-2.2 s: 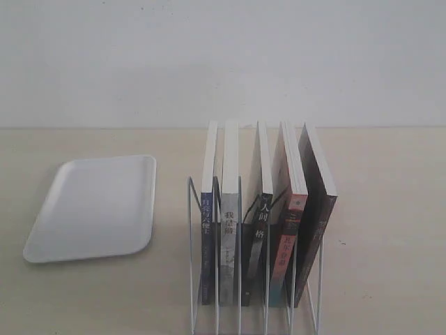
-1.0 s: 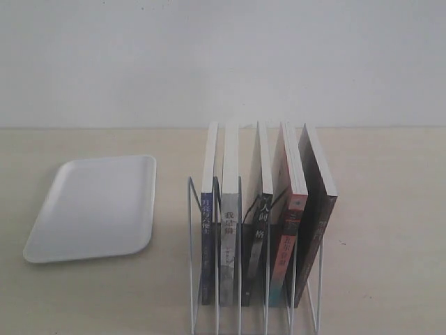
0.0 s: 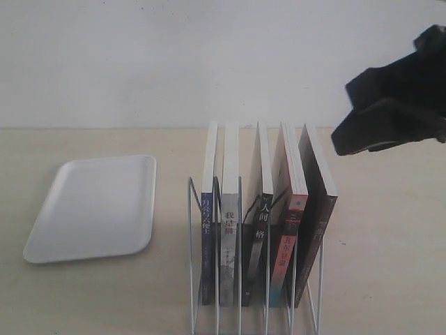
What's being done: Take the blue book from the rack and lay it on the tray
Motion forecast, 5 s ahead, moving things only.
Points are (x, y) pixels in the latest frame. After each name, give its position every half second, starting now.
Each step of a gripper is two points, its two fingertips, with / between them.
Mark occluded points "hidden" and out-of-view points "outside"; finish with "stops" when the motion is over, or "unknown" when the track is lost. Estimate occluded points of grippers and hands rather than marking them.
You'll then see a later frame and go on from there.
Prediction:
dark brown book: (310, 211) (310, 211) (310, 211) (310, 211) (312, 211) (314, 209) (322, 195) (329, 165) (328, 191) (328, 200) (325, 213)
robot's right gripper: (330, 140)/(362, 138) (300, 156)/(330, 154) (294, 164)/(324, 162) (302, 162)/(316, 162) (299, 164)/(320, 163) (300, 175)/(313, 173) (316, 142)/(325, 141) (325, 107)/(335, 106) (327, 141)/(337, 141) (323, 159)/(333, 159) (299, 171)/(351, 171)

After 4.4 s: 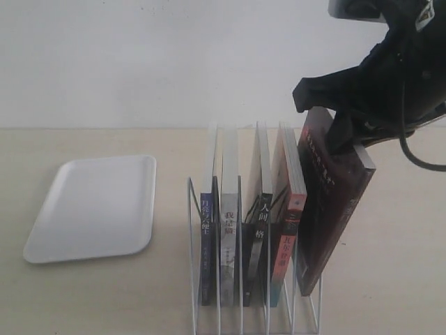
dark brown book: (328, 198) (325, 210) (322, 223) (321, 228) stops
red and teal book: (286, 209) (286, 209) (287, 209) (287, 209) (287, 209) (287, 209) (287, 209) (288, 209) (291, 209) (299, 159) (298, 191)
robot's right gripper: (326, 146)/(336, 146) (300, 172)/(349, 171) (306, 108)/(341, 109) (257, 149)/(290, 146) (267, 155)/(299, 151) (271, 154)/(304, 150) (270, 167)/(302, 164) (275, 172)/(294, 170) (279, 169)/(294, 168) (290, 109)/(307, 109) (288, 142)/(304, 141)

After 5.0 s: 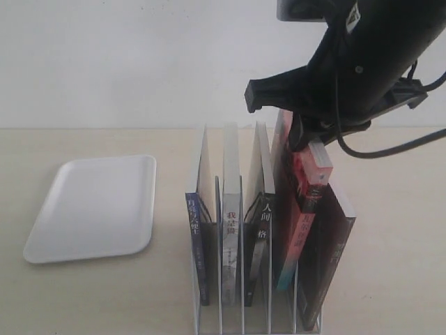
blue book: (201, 209) (201, 209) (201, 209) (201, 209) (201, 209) (201, 209) (204, 209) (208, 209) (209, 207) (211, 162) (206, 124)
red and teal book: (298, 191) (295, 203) (292, 214) (290, 225) stops
robot's right gripper: (288, 142)/(304, 141) (275, 150)/(311, 149) (276, 118)/(315, 117) (188, 100)/(235, 97) (153, 147)/(194, 142) (161, 146)/(198, 141) (168, 163)/(203, 157) (185, 161)/(199, 159) (188, 159)/(198, 157) (192, 103)/(203, 101) (199, 44)/(212, 42)

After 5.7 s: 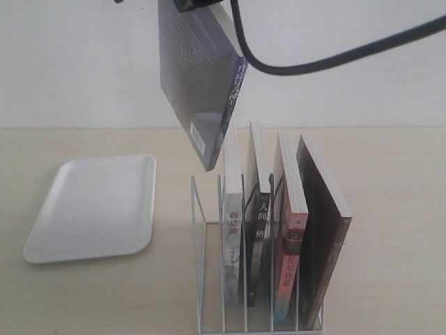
blue book: (200, 70) (184, 55) (146, 68) (102, 89) (75, 101) hidden hidden hidden hidden hidden hidden
robot's right gripper: outside outside outside (20, 10)/outside outside/(7, 69) outside (41, 156)/(41, 145) (60, 187)/(58, 177) (57, 191)/(56, 181) (58, 192)/(58, 183) (55, 207)/(59, 170)

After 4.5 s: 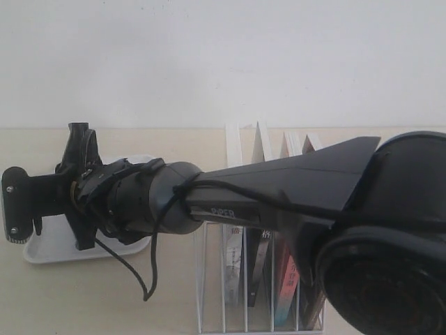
robot's right gripper: (58, 192)/(58, 183) (55, 207)/(59, 170) (44, 186)/(51, 148) (57, 165)/(68, 127) (33, 114)/(45, 87) (37, 31)/(38, 31) (155, 52)/(155, 51) (288, 30)/(288, 30) (349, 66)/(349, 66) (332, 135)/(332, 134) (328, 134)/(329, 134)

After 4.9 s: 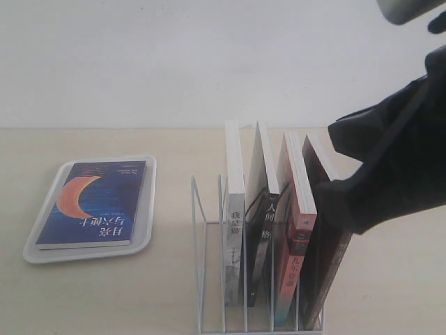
robot's right gripper: (332, 135)/(332, 134) (336, 201)/(336, 200) (407, 193)/(408, 192) outside outside outside outside outside outside stops

